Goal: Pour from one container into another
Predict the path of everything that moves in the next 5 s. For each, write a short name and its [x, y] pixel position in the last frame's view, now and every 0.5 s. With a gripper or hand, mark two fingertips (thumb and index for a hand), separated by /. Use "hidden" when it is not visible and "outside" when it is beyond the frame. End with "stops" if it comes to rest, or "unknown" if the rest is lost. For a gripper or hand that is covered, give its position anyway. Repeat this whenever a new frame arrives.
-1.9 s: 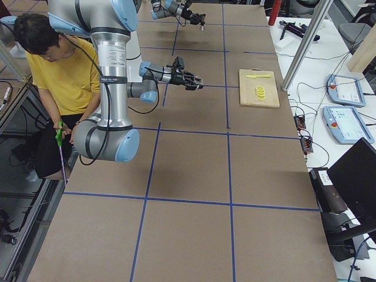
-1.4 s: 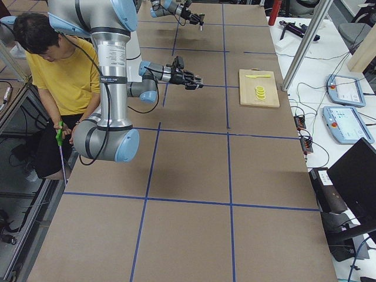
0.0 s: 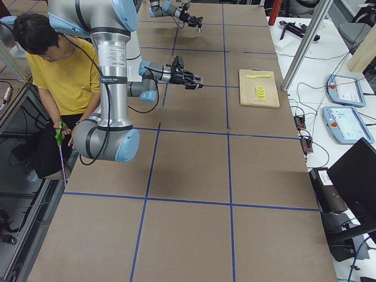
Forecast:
robot's left gripper: [199, 30]/[199, 32] [198, 33]/[197, 34] [197, 34]/[197, 35] [197, 34]/[196, 36] [197, 35]/[196, 36] stops

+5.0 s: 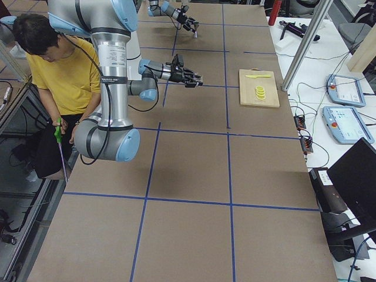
small clear glass: [198, 79] [198, 78] [198, 78] [198, 78] [198, 78] [198, 78] [198, 78] [198, 78] [198, 78] [199, 79] [198, 90]
hand (in image, with wristwatch) on the right: [72, 133]/[69, 142] [71, 133]/[67, 141] [71, 132]/[64, 140] [55, 102]/[44, 108] [51, 79]/[40, 82] [54, 64]/[44, 61] [55, 64]/[46, 61] stops
robot's left gripper: [196, 31]/[193, 36] [194, 30]/[191, 35] [191, 32]/[187, 36] [187, 33]/[183, 37] [189, 26]/[185, 30] [191, 22]/[188, 25] [193, 18]/[191, 20] [198, 15]/[196, 19] [207, 18]/[205, 23] [219, 17]/[216, 23] [224, 13]/[222, 19]
robot's right gripper: [201, 79]/[203, 84] [201, 79]/[203, 84] [201, 79]/[203, 84] [201, 79]/[203, 84] [201, 78]/[203, 84] [201, 78]/[203, 83] [201, 78]/[203, 83] [201, 78]/[203, 83] [201, 76]/[203, 81] [202, 78]/[203, 84] [202, 86]/[203, 92]

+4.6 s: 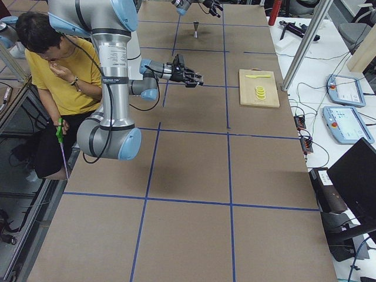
small clear glass: [199, 79] [198, 92] [198, 104] [196, 113] [194, 118] [192, 123] stops
hand (in image, with wristwatch) on the right: [56, 63]/[49, 62] [55, 64]/[47, 63] [54, 64]/[46, 64] [54, 64]/[45, 64] [55, 63]/[45, 65] [56, 62]/[45, 66] [55, 63]/[45, 67] [52, 65]/[46, 70] [50, 67]/[46, 72] [48, 70]/[46, 75] [46, 74]/[45, 77]
robot's left gripper: [220, 16]/[217, 22] [224, 13]/[222, 19] [223, 14]/[221, 18] [221, 12]/[220, 15] [221, 11]/[219, 14] stops
robot's right gripper: [202, 78]/[203, 84] [202, 88]/[203, 94] [202, 103]/[203, 109] [201, 118]/[201, 124] [198, 121]/[198, 127] [196, 122]/[196, 128] [195, 122]/[196, 128] [195, 122]/[196, 129] [194, 122]/[195, 129] [192, 119]/[194, 131] [191, 119]/[192, 131]

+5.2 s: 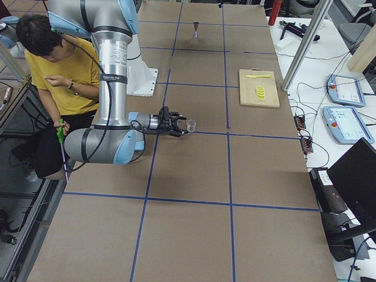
green-handled reacher stick: [63, 153] [63, 153] [63, 153] hidden hidden hidden [60, 147] [48, 168] [36, 190] [28, 203] [27, 203]
hand (in image, with wristwatch) on the right: [46, 76]/[44, 78] [46, 76]/[44, 78] [46, 76]/[43, 78] outside outside outside [52, 78]/[49, 82] [51, 78]/[48, 82] [50, 78]/[47, 82] [52, 85]/[50, 89] [59, 101]/[57, 106]
robot's left gripper: [219, 10]/[218, 13] [219, 10]/[218, 13] [219, 10]/[217, 13] [219, 11]/[217, 14] [220, 10]/[218, 14] [220, 5]/[218, 9] outside outside outside stops
robot's right gripper: [187, 120]/[188, 132] [178, 129]/[181, 143] [184, 139]/[186, 154] [209, 140]/[211, 155] [237, 145]/[243, 160] [229, 165]/[238, 183] [211, 171]/[222, 190] [207, 166]/[212, 187] [199, 172]/[201, 193] [193, 177]/[194, 198] [190, 178]/[193, 198]

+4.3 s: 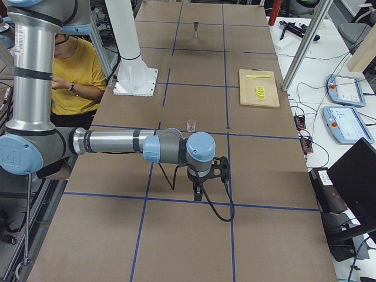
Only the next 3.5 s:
green-handled reacher stick: [29, 203] [27, 203] [26, 203] [25, 203] [26, 196] [27, 190] [26, 188] [23, 183]
hand (in image, with wristwatch) on the right: [49, 78]/[46, 82] [56, 94]/[54, 98] [63, 110]/[61, 115] [70, 126]/[68, 132] [72, 126]/[70, 133] [72, 125]/[70, 132] [67, 120]/[64, 127] [54, 99]/[49, 104]
robot's left gripper: outside outside outside/[210, 1] outside/[207, 2] stops
robot's right gripper: [196, 175]/[197, 196] [189, 179]/[192, 200] [192, 175]/[196, 195] [193, 174]/[197, 193] [195, 172]/[199, 191] [196, 170]/[201, 189] [195, 168]/[200, 187] [193, 165]/[198, 184]

